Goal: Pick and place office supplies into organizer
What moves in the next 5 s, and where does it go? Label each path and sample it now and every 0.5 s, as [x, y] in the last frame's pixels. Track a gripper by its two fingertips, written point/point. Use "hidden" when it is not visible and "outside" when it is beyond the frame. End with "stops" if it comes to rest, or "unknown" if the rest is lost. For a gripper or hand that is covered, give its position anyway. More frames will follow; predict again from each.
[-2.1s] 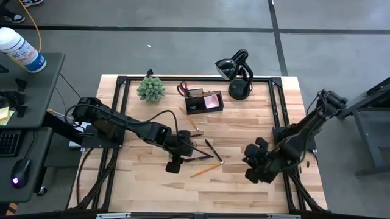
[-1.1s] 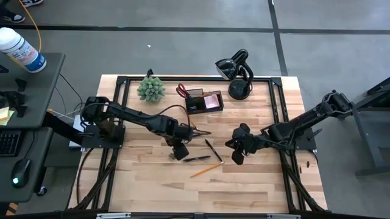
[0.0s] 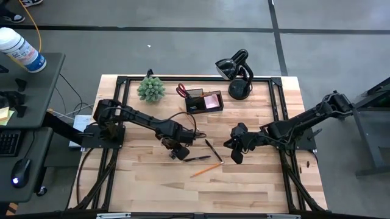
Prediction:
robot's left gripper: [171, 148]/[175, 152] [171, 149]/[174, 153] [171, 149]/[174, 152] [171, 148]/[175, 152] [171, 149]/[175, 153] [171, 152]/[174, 155] [174, 153]/[174, 153] [184, 145]/[184, 145] [196, 119]/[196, 119] [197, 111]/[197, 111] [199, 108]/[199, 108]

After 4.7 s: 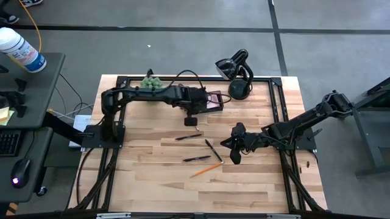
robot's left gripper: [197, 110]/[197, 110] [198, 107]/[198, 107] [197, 103]/[197, 103] [198, 103]/[198, 104] [198, 106]/[198, 108] [193, 122]/[193, 122] [189, 147]/[189, 147] [180, 159]/[180, 159] [189, 169]/[189, 169] [188, 163]/[188, 163] [175, 148]/[175, 148]
robot's right gripper: [220, 144]/[220, 144] [219, 144]/[220, 144] [219, 143]/[219, 143] [219, 143]/[219, 143] [219, 143]/[219, 143] [220, 143]/[220, 143] [223, 146]/[223, 145] [226, 153]/[226, 153] [228, 157]/[228, 157] [220, 161]/[220, 160] [217, 151]/[217, 150]

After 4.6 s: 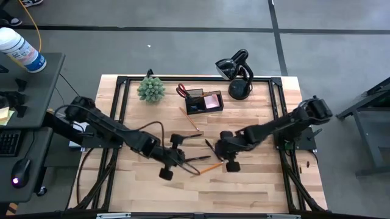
robot's left gripper: [186, 159]/[186, 159] [175, 148]/[175, 148] [179, 159]/[179, 159] [184, 158]/[184, 158] [186, 156]/[186, 156] stops
robot's right gripper: [221, 157]/[221, 157] [218, 154]/[219, 154] [225, 158]/[225, 154] [225, 163]/[224, 158] [226, 165]/[224, 160] [225, 165]/[224, 161] [224, 165]/[223, 162] [224, 165]/[223, 162] [224, 165]/[223, 162] [225, 164]/[225, 163] [227, 162]/[227, 162]

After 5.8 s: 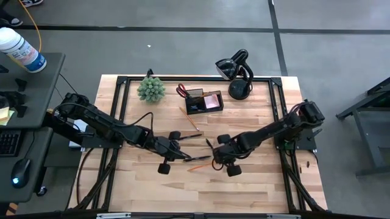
orange pencil: [205, 165] [205, 158] [204, 175] [201, 189] [199, 196] stops
robot's left gripper: [185, 159]/[185, 159] [189, 159]/[189, 159] [190, 157]/[190, 158] [187, 156]/[186, 158] [185, 159]/[184, 160] [183, 164]/[182, 166] [174, 180]/[173, 182] [175, 178]/[174, 179] stops
robot's right gripper: [222, 159]/[222, 159] [221, 154]/[221, 154] [220, 155]/[220, 155] [232, 179]/[231, 175] [225, 196]/[227, 187] [225, 199]/[229, 191] [219, 210]/[221, 202] [217, 207]/[218, 200] [216, 211]/[217, 204] [216, 206]/[217, 200] [218, 207]/[219, 201]

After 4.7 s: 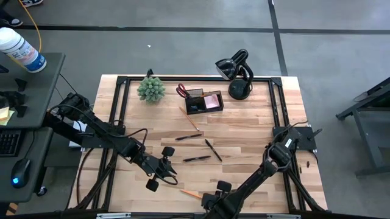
orange pencil: [199, 196] [199, 196] [199, 196] [198, 197] [198, 194] [199, 187] [200, 179] [191, 158] [182, 136] [171, 118] [152, 113]
robot's left gripper: [176, 175]/[176, 177] [177, 175]/[176, 176] [177, 174]/[176, 176] [177, 174]/[176, 176] [177, 174]/[176, 176] [175, 173]/[174, 175] [174, 174]/[173, 175] [173, 167]/[172, 168] [167, 150]/[167, 152] [149, 116]/[149, 118] [145, 111]/[145, 113]
robot's right gripper: [216, 206]/[218, 199] [218, 207]/[219, 200] [217, 207]/[218, 201] [217, 206]/[217, 203] [216, 204]/[216, 204] [217, 196]/[217, 196] [216, 189]/[216, 189] [214, 175]/[214, 175] [201, 156]/[201, 156] [187, 128]/[187, 128] [170, 126]/[170, 126]

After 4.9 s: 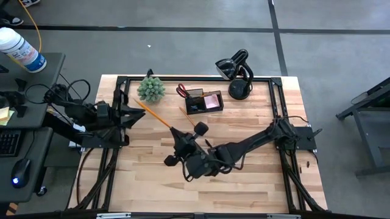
orange pencil: [154, 114] [146, 112] [145, 112] [144, 107] [141, 107] [138, 106] [138, 105] [137, 104] [138, 102] [156, 106] [181, 103]
robot's left gripper: [145, 111]/[145, 113] [143, 114]/[143, 116] [147, 117]/[147, 119] [148, 112]/[148, 123] [141, 103]/[141, 113] [140, 102]/[140, 111] [141, 100]/[141, 105] [141, 102]/[141, 103] [141, 101]/[141, 101] [155, 108]/[155, 108] [187, 103]/[187, 103]
robot's right gripper: [173, 127]/[173, 127] [166, 125]/[166, 125] [165, 125]/[165, 125] [165, 120]/[165, 120] [162, 121]/[162, 121] [160, 120]/[160, 120] [160, 121]/[160, 121] [158, 123]/[158, 123] [163, 135]/[168, 127] [202, 160]/[206, 154] [208, 166]/[208, 164]

